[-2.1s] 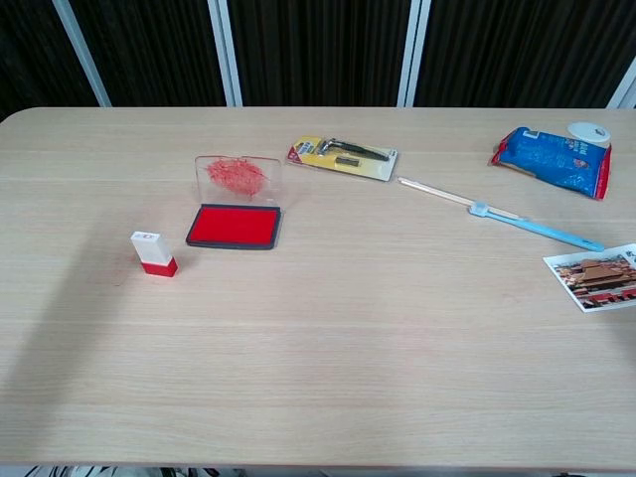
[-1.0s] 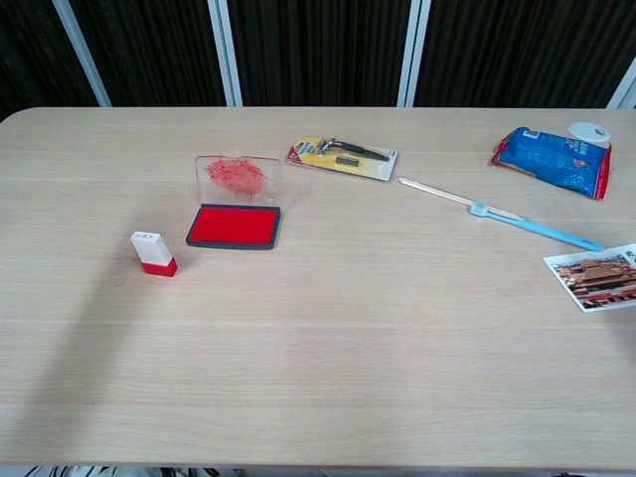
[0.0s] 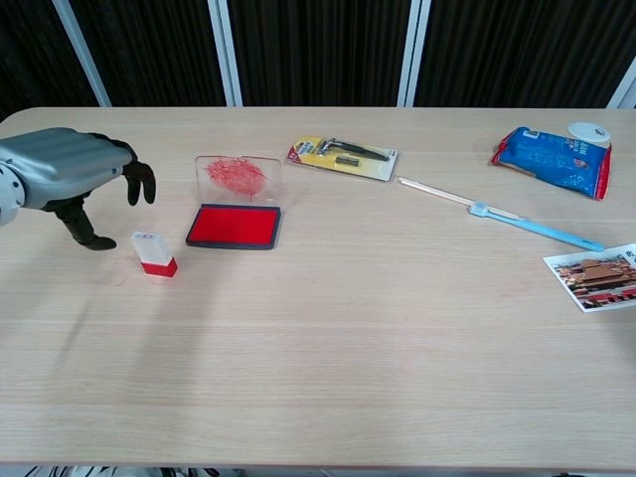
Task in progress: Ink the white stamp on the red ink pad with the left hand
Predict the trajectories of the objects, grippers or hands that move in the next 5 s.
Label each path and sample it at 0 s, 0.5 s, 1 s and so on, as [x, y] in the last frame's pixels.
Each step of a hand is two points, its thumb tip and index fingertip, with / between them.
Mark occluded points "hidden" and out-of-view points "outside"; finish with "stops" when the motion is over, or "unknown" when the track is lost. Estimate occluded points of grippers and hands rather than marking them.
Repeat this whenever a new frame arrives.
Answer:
white stamp with red base: [154, 254] [154, 254] [153, 256] [152, 252] [154, 239] [180, 209] [210, 195] [223, 202] [224, 210] stops
left robot hand: [113, 244]/[132, 203] [133, 258]/[145, 226] [141, 262]/[147, 236] [142, 256]/[144, 232] [145, 240]/[145, 218] [171, 210]/[169, 188] [203, 196]/[201, 174] [217, 203]/[216, 182] [218, 212]/[219, 191] stops

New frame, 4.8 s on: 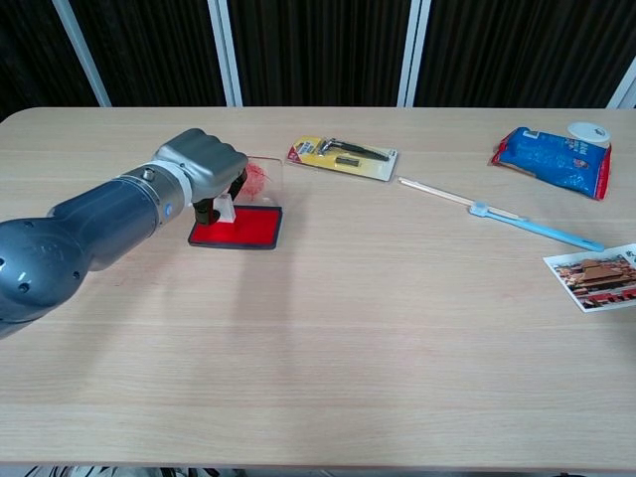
white stamp with red base: [222, 211] [222, 211] [221, 211] [225, 199] [203, 196] [185, 232] [176, 252] stops
left robot hand: [216, 216]/[218, 195] [216, 216]/[218, 195] [215, 217]/[217, 196] [217, 203]/[218, 181] [196, 199]/[194, 175] [178, 233]/[179, 210] [169, 253]/[172, 231] [168, 257]/[171, 235] [163, 262]/[174, 241] [161, 260]/[177, 234] [144, 251]/[197, 173]

